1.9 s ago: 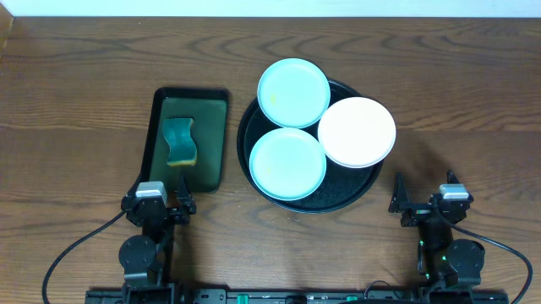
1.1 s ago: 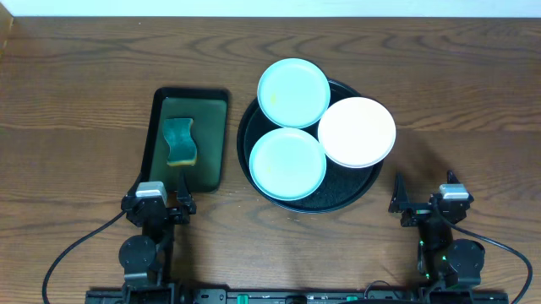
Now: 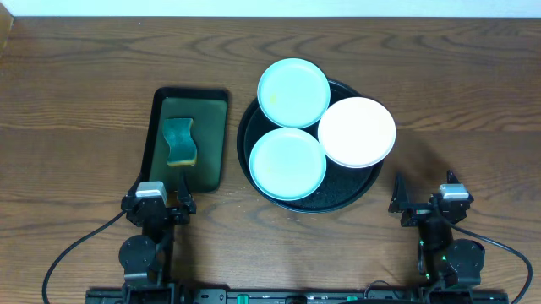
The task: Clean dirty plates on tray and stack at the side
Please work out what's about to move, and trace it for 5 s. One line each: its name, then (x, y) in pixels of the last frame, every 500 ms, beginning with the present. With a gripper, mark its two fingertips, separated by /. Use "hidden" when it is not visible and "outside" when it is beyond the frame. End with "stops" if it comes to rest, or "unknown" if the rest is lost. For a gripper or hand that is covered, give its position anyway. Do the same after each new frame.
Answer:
left gripper: (141, 174)/(183, 173) (141, 174)/(183, 173) (141, 174)/(183, 173) (141, 174)/(183, 173) (141, 174)/(183, 173) (166, 164)/(205, 174) (156, 144)/(198, 152) (169, 101)/(183, 135) (170, 109)/(185, 133) (164, 136)/(195, 130) (166, 139)/(200, 135)

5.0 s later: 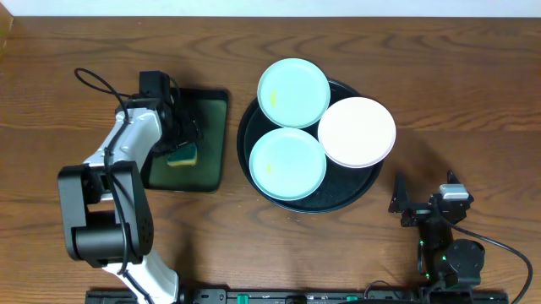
green and yellow sponge: (180, 142) (179, 140) (178, 138) (178, 137) (180, 122) (242, 143) (285, 164) (290, 172) stops
left gripper: (166, 139)/(200, 135) (166, 139)/(196, 135) (167, 138)/(192, 135) (167, 138)/(188, 134) (171, 122)/(190, 120) (233, 138)/(253, 146) (274, 162)/(297, 166) (267, 163)/(290, 162) (231, 146)/(252, 136) (230, 147)/(251, 138) (237, 151)/(258, 144)
right gripper: (399, 173)/(451, 171) (399, 173)/(451, 171) (399, 173)/(451, 171) (399, 173)/(451, 171) (397, 173)/(447, 170) (391, 174)/(438, 163) (396, 166)/(445, 145) (373, 142)/(410, 120) (357, 127)/(361, 130) (336, 153)/(344, 155) (322, 168)/(333, 169)

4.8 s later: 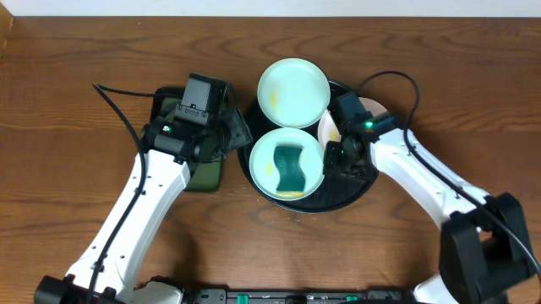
green and yellow sponge: (289, 170) (289, 170) (289, 170) (283, 166) (273, 159) (263, 152) (266, 153) (268, 154) (274, 159) (281, 164) (254, 143)
mint green plate: (293, 93) (293, 93) (293, 93) (295, 93) (296, 93) (298, 93) (301, 93) stops
pale pink plate: (357, 132) (357, 131) (358, 130) (359, 130) (359, 132) (360, 134) (361, 138) stops
left gripper: (230, 148)/(250, 139) (249, 156)/(270, 151) (267, 164)/(289, 164) (270, 164)/(292, 166) (263, 159)/(284, 162) (256, 154)/(276, 157) (258, 154)/(277, 158) (260, 154)/(279, 159) (266, 158)/(285, 163) (273, 163)/(292, 167) (245, 142)/(263, 148)
right gripper: (324, 169)/(334, 171) (320, 166)/(331, 168) (316, 163)/(328, 165) (314, 163)/(326, 164) stops

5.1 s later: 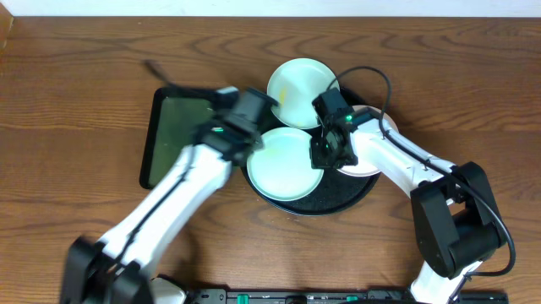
green and yellow sponge: (249, 138) (176, 143) (172, 144) stops
mint green plate: (286, 164) (300, 139) (299, 112) (295, 103) (342, 90) (403, 75) (421, 90) (422, 94) stops
mint green plate: (303, 94) (303, 94) (303, 94) (303, 94) (303, 94) (303, 94) (303, 94) (303, 94) (303, 94) (301, 95) (296, 105)
left gripper: (240, 137)/(258, 144) (167, 146)/(187, 136) (163, 148)/(181, 137) stops
right gripper: (311, 162)/(323, 164) (312, 139)/(321, 140) (308, 111)/(316, 116) (305, 101)/(312, 108) (365, 89)/(370, 95) (439, 79)/(443, 84) (448, 85)/(453, 91) (371, 69)/(376, 81) (330, 79)/(338, 86) (325, 93)/(335, 94) (320, 103)/(330, 104)

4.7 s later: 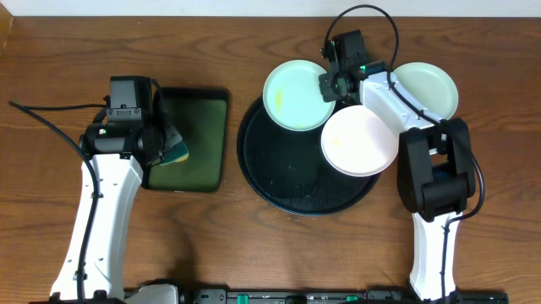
green and yellow sponge: (170, 145) (170, 145) (170, 145) (170, 144) (183, 136) (190, 144) (196, 136) (245, 136) (261, 144) (270, 150) (270, 154)
mint green plate: (299, 95) (293, 112) (287, 129) (281, 145) stops
left gripper: (161, 149)/(180, 139) (161, 149)/(180, 138) (161, 149)/(180, 138) (161, 149)/(180, 138) (173, 139)/(191, 127) (181, 147)/(199, 133) (186, 139)/(204, 127) (236, 139)/(254, 132) (252, 145)/(271, 145) (262, 150)/(282, 154) (263, 152)/(283, 155)
right gripper: (323, 95)/(333, 95) (318, 109)/(328, 110) (313, 124)/(323, 125) (308, 139)/(319, 139) (308, 143)/(319, 144) stops

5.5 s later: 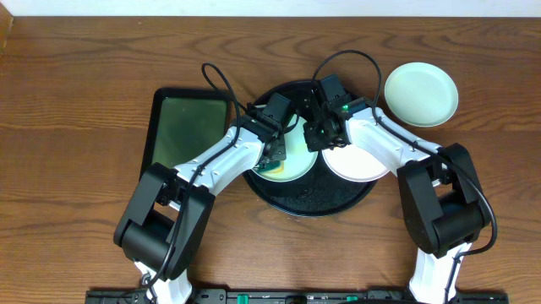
green and yellow sponge: (270, 158) (266, 148) (265, 146) (263, 144) (220, 129) (182, 138) (176, 143) stops
mint green plate: (281, 147) (280, 146) (280, 146) (280, 147) (295, 124) (294, 90) (314, 103) (386, 64) (439, 80) (421, 93) (421, 93)
left gripper: (264, 155)/(284, 157) (258, 149)/(277, 153) (256, 147)/(275, 152) (255, 146)/(273, 151) (211, 130)/(231, 128) (173, 141)/(193, 129) (167, 146)/(187, 132) stops
right gripper: (307, 144)/(318, 144) (307, 144)/(318, 145) (307, 144)/(318, 145) (307, 144)/(318, 145) (319, 129)/(329, 129) (310, 91)/(319, 95) (327, 99)/(336, 104) (411, 78)/(417, 85) (461, 94)/(466, 100) (430, 109)/(437, 116) (396, 129)/(405, 136)

